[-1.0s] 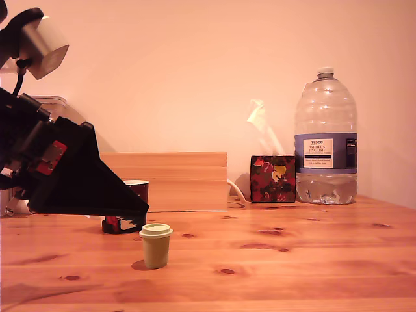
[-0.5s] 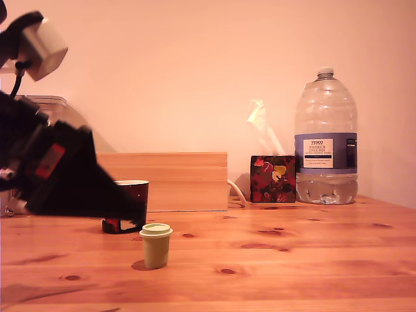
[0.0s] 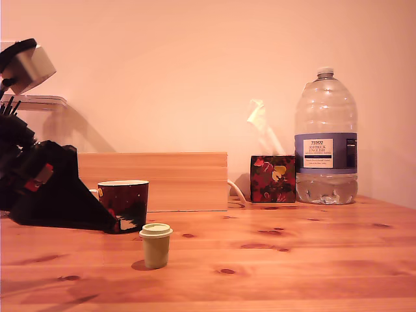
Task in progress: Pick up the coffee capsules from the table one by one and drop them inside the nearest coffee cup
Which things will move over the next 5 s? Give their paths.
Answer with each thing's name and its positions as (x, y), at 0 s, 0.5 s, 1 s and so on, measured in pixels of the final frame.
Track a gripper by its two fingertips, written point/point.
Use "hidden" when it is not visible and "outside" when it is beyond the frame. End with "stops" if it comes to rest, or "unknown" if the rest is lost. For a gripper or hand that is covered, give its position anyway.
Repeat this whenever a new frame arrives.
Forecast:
small pale green coffee capsule: (156, 246) (156, 246) (156, 246) (156, 246) (156, 246) (155, 245) (150, 238) (124, 202) (82, 153) (92, 124) (101, 122)
black robot gripper: (115, 227)/(118, 219) (127, 246)/(112, 228) (145, 259)/(124, 238) (160, 266)/(138, 244) (171, 260)/(148, 241) (172, 258)/(154, 244) (165, 251)/(153, 241) (138, 215)/(127, 208) (98, 165)/(86, 162) (106, 134)/(91, 134) (113, 132)/(97, 133)

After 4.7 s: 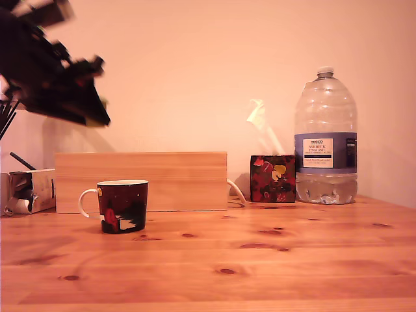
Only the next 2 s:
small pale green coffee capsule: (96, 112) (104, 129) (113, 147) (115, 158) hidden
black robot gripper: (109, 122)/(92, 123) (116, 139)/(99, 140) (123, 156)/(106, 158) (125, 166)/(106, 167) (127, 168)/(101, 171)

